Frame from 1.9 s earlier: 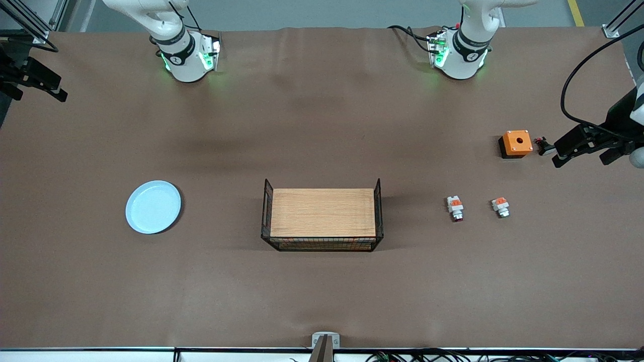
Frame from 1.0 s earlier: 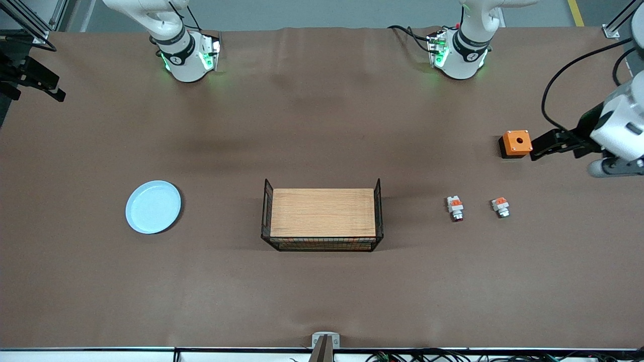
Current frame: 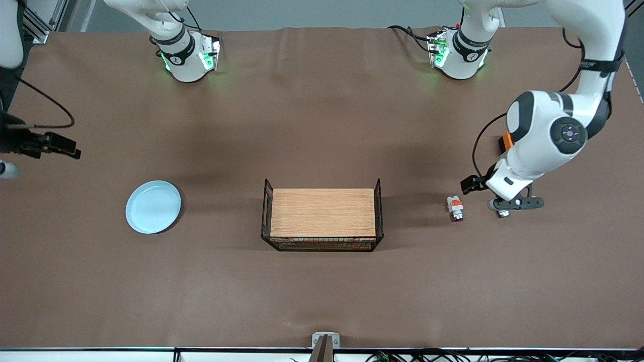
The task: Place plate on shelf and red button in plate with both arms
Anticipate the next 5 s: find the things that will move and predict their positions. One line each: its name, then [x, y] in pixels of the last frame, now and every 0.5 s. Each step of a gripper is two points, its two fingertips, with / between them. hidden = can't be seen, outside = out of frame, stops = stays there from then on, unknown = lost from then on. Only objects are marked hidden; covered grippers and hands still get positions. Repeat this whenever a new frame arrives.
light blue plate: [153, 207] [153, 207] [153, 207] [153, 207] [153, 207] [153, 207] [153, 207] [153, 210] [145, 207] [144, 192] [183, 176]
red button with white-orange body: [455, 208] [455, 208] [454, 209] [452, 211] [454, 211] [469, 205] [485, 199] [488, 171] [433, 146] [382, 149] [363, 161]
robot's left gripper: [465, 192]/[493, 191] [446, 201]/[471, 201] [440, 207]/[462, 206] [443, 211]/[455, 210] [444, 213]/[455, 213] [450, 219]/[462, 219] [475, 201]/[489, 200] [479, 173]/[494, 169] [423, 151]/[436, 143] [373, 157]/[382, 145] [351, 170]/[357, 158]
robot's right gripper: [41, 156]/[78, 157] [63, 191]/[95, 192] [83, 202]/[112, 203] [99, 208]/[126, 207] [111, 208]/[136, 208] [116, 208]/[137, 208] [124, 209]/[133, 209] [126, 210]/[127, 210] [114, 205]/[115, 205] [112, 179]/[113, 179] [146, 148]/[147, 149]

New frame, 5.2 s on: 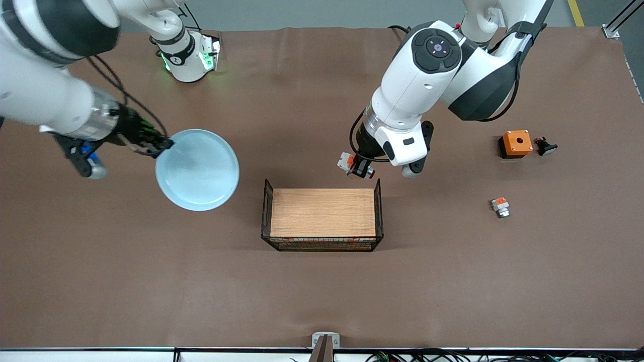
light blue plate: [197, 170] [256, 165] [288, 172] [299, 189] [312, 199] [317, 205] stops
red button with white-orange body: [356, 166] [357, 171] [357, 171] [358, 172] [359, 172] [359, 173] [359, 173] [362, 177] [361, 184] [350, 190] [339, 195]
robot's left gripper: [351, 175]/[356, 162] [353, 180]/[357, 166] [353, 180]/[357, 167] [354, 181]/[357, 167] [354, 181]/[358, 168] [355, 182]/[358, 168] [355, 182]/[359, 168] [359, 187]/[362, 173] [359, 194]/[361, 180] [350, 200]/[352, 186] [336, 201]/[337, 187]
robot's right gripper: [170, 143]/[171, 144] [237, 132]/[238, 133] [275, 139]/[275, 140] [292, 156]/[292, 157] [313, 167]/[313, 168] [316, 173]/[316, 174] [317, 173]/[317, 176] [318, 163]/[318, 185] [302, 163]/[307, 192] [259, 160]/[276, 188] [177, 162]/[207, 183]

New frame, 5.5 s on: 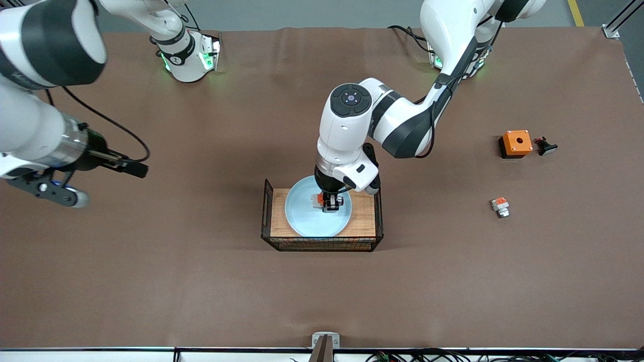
red button with white-orange body: [328, 200] [324, 203] [321, 206] [318, 209] stops
robot's left gripper: [326, 210]/[324, 197] [320, 218]/[318, 206] [317, 217]/[316, 204] [317, 216]/[316, 204] [317, 222]/[317, 198] [327, 209]/[329, 180] [374, 175]/[387, 142] [462, 151]/[486, 122] [519, 134]/[552, 114] [539, 132]/[576, 125] [557, 134]/[598, 131]
robot's right gripper: [107, 158]/[143, 172] [54, 159]/[92, 166] [47, 155]/[86, 161] [42, 155]/[81, 161] [37, 156]/[76, 162] [30, 153]/[70, 158] [11, 125]/[54, 131] [16, 117]/[59, 121] [24, 108]/[65, 112] [27, 105]/[69, 108] [28, 105]/[69, 108]

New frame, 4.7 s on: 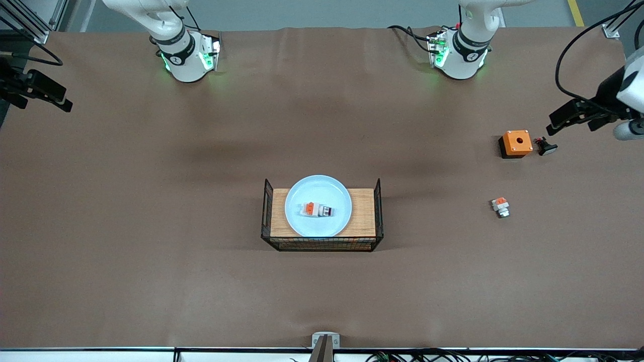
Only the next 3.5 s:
robot's left gripper: [549, 132]/[587, 128] [555, 139]/[598, 137] [555, 144]/[598, 143] [558, 139]/[600, 137] [544, 137]/[586, 137] [553, 140]/[595, 138] [559, 143]/[600, 141] [559, 143]/[601, 141]

